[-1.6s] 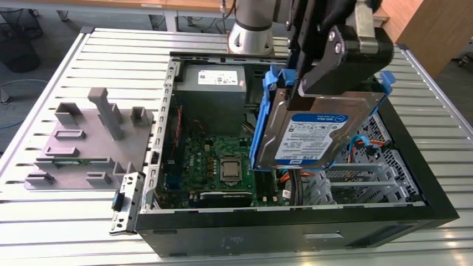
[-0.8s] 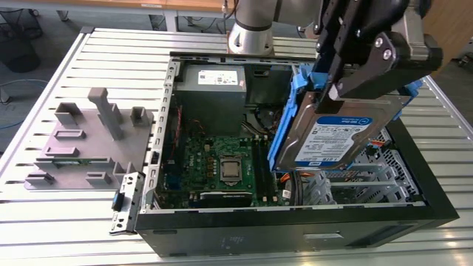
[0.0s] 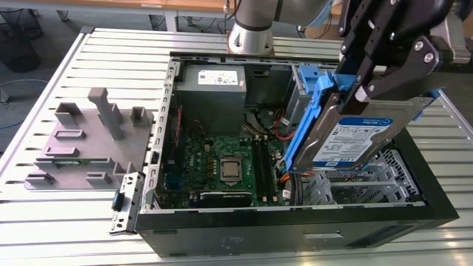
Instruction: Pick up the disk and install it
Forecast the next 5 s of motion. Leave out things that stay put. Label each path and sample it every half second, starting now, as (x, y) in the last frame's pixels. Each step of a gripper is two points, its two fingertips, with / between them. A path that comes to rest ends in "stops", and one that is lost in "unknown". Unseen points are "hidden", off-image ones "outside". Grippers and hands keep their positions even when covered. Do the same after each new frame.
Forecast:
hard disk in blue caddy: (353, 128) (361, 129) (370, 130) (379, 132) (388, 133) (391, 134) (392, 134) (394, 135) (395, 136) (394, 137) (399, 138)
gripper: (337, 89)/(345, 109) (351, 90)/(360, 109) (361, 90)/(371, 110) (369, 92)/(379, 111) (379, 93)/(390, 112) (387, 93)/(398, 113) (388, 95)/(399, 114) (387, 96)/(398, 116) (387, 97)/(398, 117) (386, 100)/(397, 119) (391, 101)/(402, 120)

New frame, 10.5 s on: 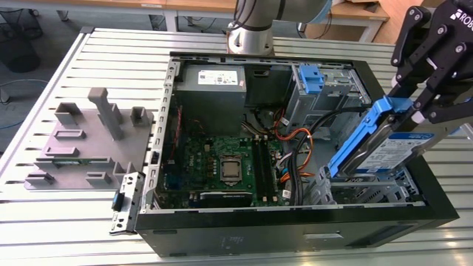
hard disk in blue caddy: (398, 141) (397, 141) (396, 141) (395, 142) (395, 142) (394, 143) (394, 143) (393, 144) (391, 146) stops
gripper: (389, 107)/(400, 125) (389, 107)/(399, 125) (388, 108)/(398, 126) (388, 109)/(398, 127) (387, 109)/(397, 127) (387, 109)/(397, 127) (387, 110)/(397, 128) (385, 112)/(395, 130) (383, 115)/(392, 133) stops

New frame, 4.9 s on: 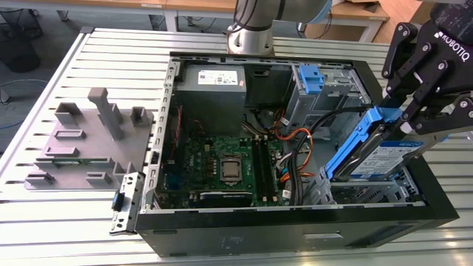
hard disk in blue caddy: (389, 147) (387, 150) (384, 153) (380, 156) (377, 159) (374, 162) (370, 165) (368, 168) (367, 168) (366, 169) (362, 174)
gripper: (381, 117)/(391, 134) (378, 120)/(388, 138) (375, 124)/(384, 142) (372, 129)/(380, 146) (369, 133)/(377, 150) (365, 137)/(373, 154) (363, 141)/(370, 158) (360, 144)/(367, 161) stops

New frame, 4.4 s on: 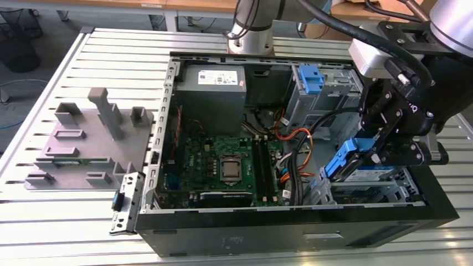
hard disk in blue caddy: (367, 168) (363, 173) (358, 177) (353, 182) (349, 186) stops
gripper: (360, 145)/(367, 161) (359, 143)/(367, 162) (359, 142)/(368, 163) (359, 144)/(367, 165) (359, 145)/(368, 166) (362, 146)/(371, 167) (363, 147)/(371, 168) (364, 148)/(373, 169) stops

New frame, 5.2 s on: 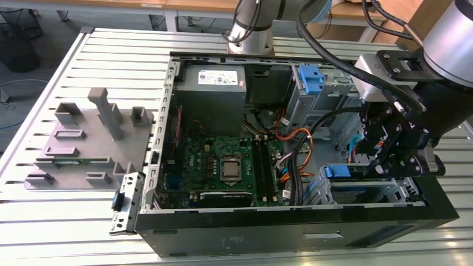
gripper: (364, 151)/(372, 172) (364, 151)/(373, 171) (365, 150)/(373, 171) (365, 149)/(373, 170) (364, 148)/(373, 169) (364, 147)/(373, 167) (364, 145)/(373, 165) (363, 143)/(372, 162) (364, 142)/(372, 161) (365, 141)/(374, 161) (368, 141)/(377, 160)

